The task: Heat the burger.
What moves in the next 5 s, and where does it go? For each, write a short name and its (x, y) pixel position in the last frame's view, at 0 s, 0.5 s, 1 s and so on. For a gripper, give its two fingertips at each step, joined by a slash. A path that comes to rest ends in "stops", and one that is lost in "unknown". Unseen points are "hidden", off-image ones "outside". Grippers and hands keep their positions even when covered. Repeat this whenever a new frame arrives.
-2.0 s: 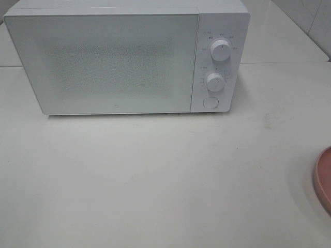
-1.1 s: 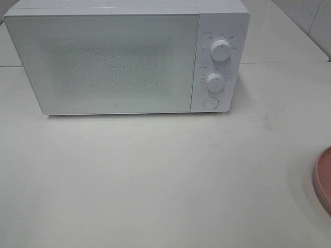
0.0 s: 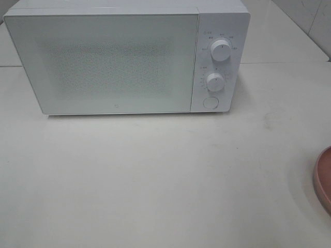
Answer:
right gripper: outside (330, 78)/(330, 78) (311, 86)/(314, 86) (287, 101)/(290, 101) (264, 112)/(267, 112) (245, 114)/(248, 114) (239, 114)/(242, 115) (238, 116)/(240, 118) (237, 119)/(238, 121) (223, 111)/(224, 114) (216, 106)/(217, 109)

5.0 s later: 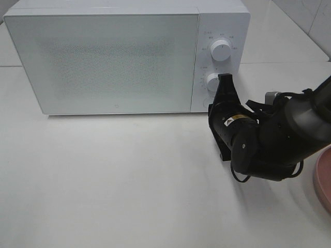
white microwave door: (110, 64) (110, 64) (110, 64) (104, 71) (89, 89) (74, 107) (73, 108) stops
right gripper: (216, 106)/(217, 109) (213, 104)/(214, 106) (211, 102)/(213, 104) (211, 102)/(212, 104) (210, 101)/(211, 103) (209, 101)/(210, 103) (211, 103)/(212, 105) (213, 105)/(214, 107) (218, 114)/(221, 116) (248, 135)/(258, 133) (278, 156)/(296, 151)

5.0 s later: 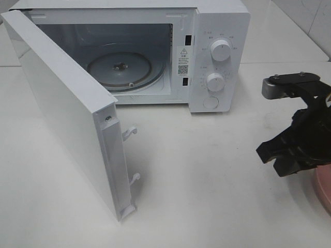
right gripper: (278, 156)/(296, 151) (299, 172)/(330, 157) (299, 184)/(330, 167) (293, 198)/(330, 180) (304, 198)/(328, 185) (319, 195)/(325, 188) (330, 187)/(330, 180) (330, 185)/(330, 178) (330, 187)/(330, 180) (328, 188)/(329, 180) (316, 184)/(317, 176)

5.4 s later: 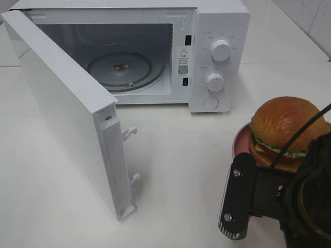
pink plate: (295, 157) (246, 154) (232, 134) (218, 129) (211, 125) (198, 122) (183, 115) (159, 110) (145, 100) (134, 94) (125, 86)
burger: (288, 136) (227, 133) (214, 113) (199, 110) (192, 109) (180, 107) (167, 100) (143, 96) (131, 87) (118, 82) (108, 74)
right gripper: (306, 181)/(307, 173) (272, 175)/(273, 166) (261, 154)/(262, 146) (256, 143)/(259, 134) (251, 138)/(254, 130) (241, 133)/(244, 126) (222, 125)/(226, 117) (195, 117)/(198, 110) (176, 105)/(179, 99) (163, 98)/(165, 92) (149, 90)/(152, 84)

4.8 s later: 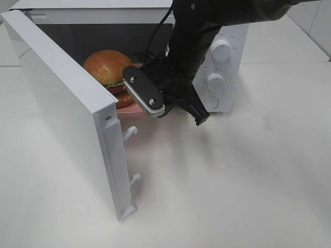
pink plate: (128, 90) (124, 80) (124, 76) (123, 73) (122, 70) stops
burger: (110, 79) (106, 66) (106, 64) (107, 60) (107, 56) stops
right gripper: (155, 94)/(157, 88) (144, 86)/(147, 80) (141, 83)/(143, 78) (140, 84)/(142, 78) (138, 84)/(140, 78) (137, 87)/(139, 73) (136, 94)/(138, 56) (145, 101)/(143, 41) (162, 107)/(159, 35) (182, 113)/(182, 35) (218, 136)/(223, 53)

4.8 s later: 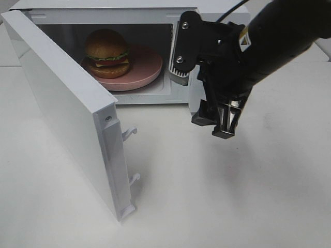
right gripper: (197, 120)/(199, 40) (250, 160)/(259, 72) (305, 180)/(328, 83) outside outside outside outside outside outside outside outside

